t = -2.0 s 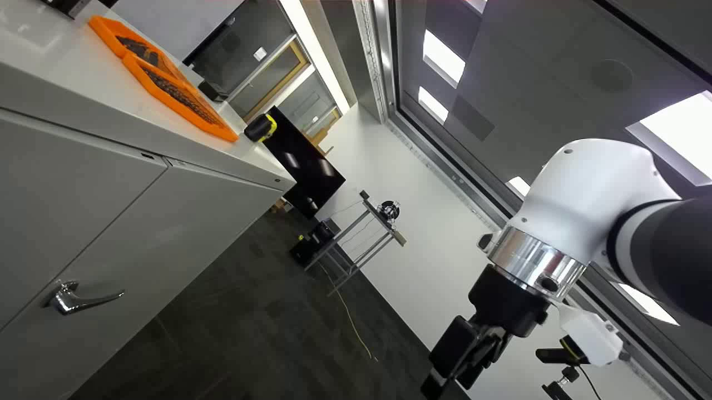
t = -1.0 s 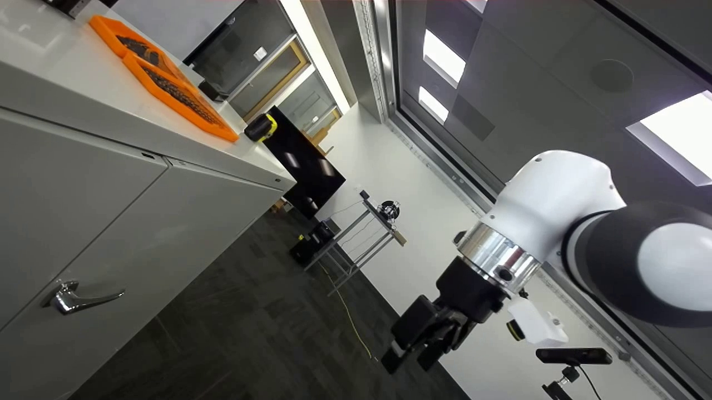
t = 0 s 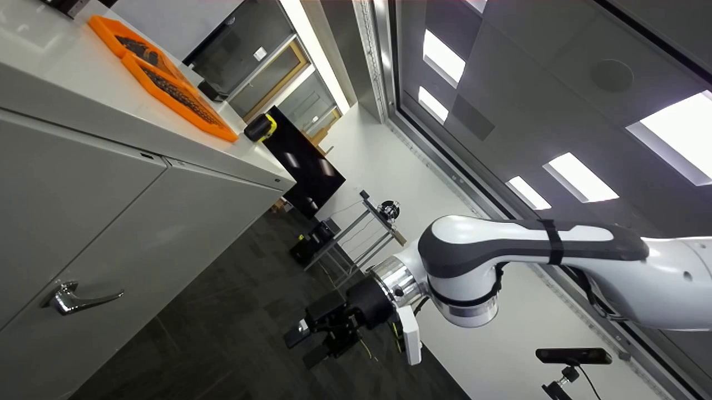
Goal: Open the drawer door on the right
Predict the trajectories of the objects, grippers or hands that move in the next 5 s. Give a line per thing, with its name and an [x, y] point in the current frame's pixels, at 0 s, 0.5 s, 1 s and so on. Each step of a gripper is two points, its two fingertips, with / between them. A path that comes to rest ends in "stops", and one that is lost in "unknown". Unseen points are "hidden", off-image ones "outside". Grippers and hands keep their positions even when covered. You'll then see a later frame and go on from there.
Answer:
gripper: [304, 361]/[287, 342] [296, 361]/[281, 338] [251, 350]/[251, 313] [212, 333]/[231, 295] [181, 326]/[205, 289] [182, 330]/[204, 293] [162, 342]/[185, 306] [144, 343]/[169, 308] [120, 337]/[149, 302] [102, 326]/[134, 291] [91, 315]/[123, 281]

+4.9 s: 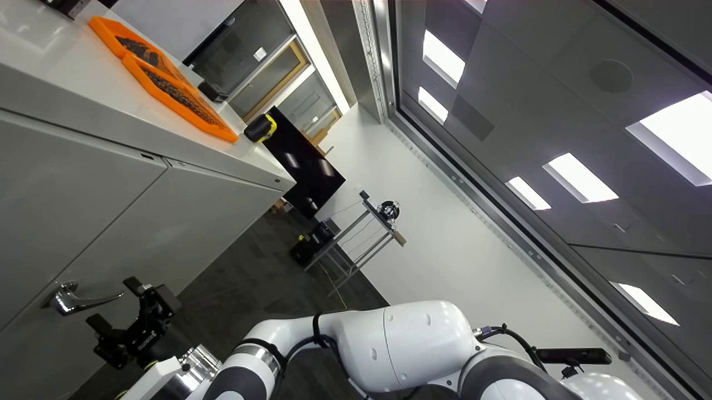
grey cabinet door with chrome handle: [120, 288] [120, 288] [120, 288] [120, 288] [120, 288] [123, 293] [135, 307] [155, 322] [176, 332] [189, 336] [201, 339]
gripper: [93, 316]/[125, 281] [81, 313]/[113, 279] [82, 302]/[100, 282] [83, 302]/[90, 293] [83, 302]/[90, 294] [93, 313]/[100, 304] [114, 334]/[121, 325] [146, 357]/[152, 349] [172, 370]/[177, 362] [198, 365]/[210, 348] [228, 376]/[247, 348]

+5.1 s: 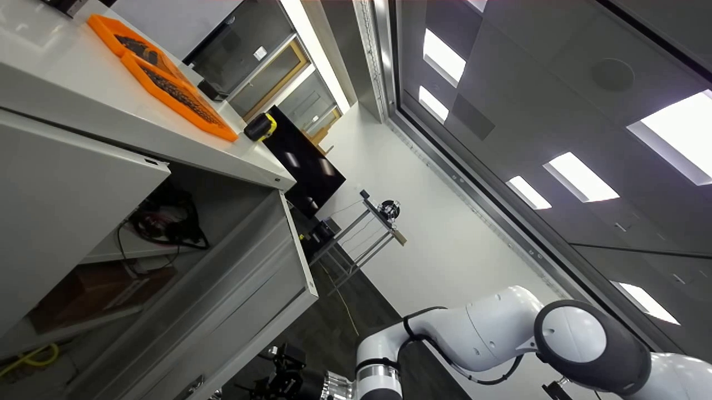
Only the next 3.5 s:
grey cabinet door with chrome handle: [204, 340] [213, 342] [220, 343] [226, 343] [230, 343] [234, 343] [237, 343] [247, 341]
gripper: [236, 380]/[254, 353] outside/[282, 383] outside outside outside outside [234, 346]/[232, 344] [274, 325]/[274, 324]

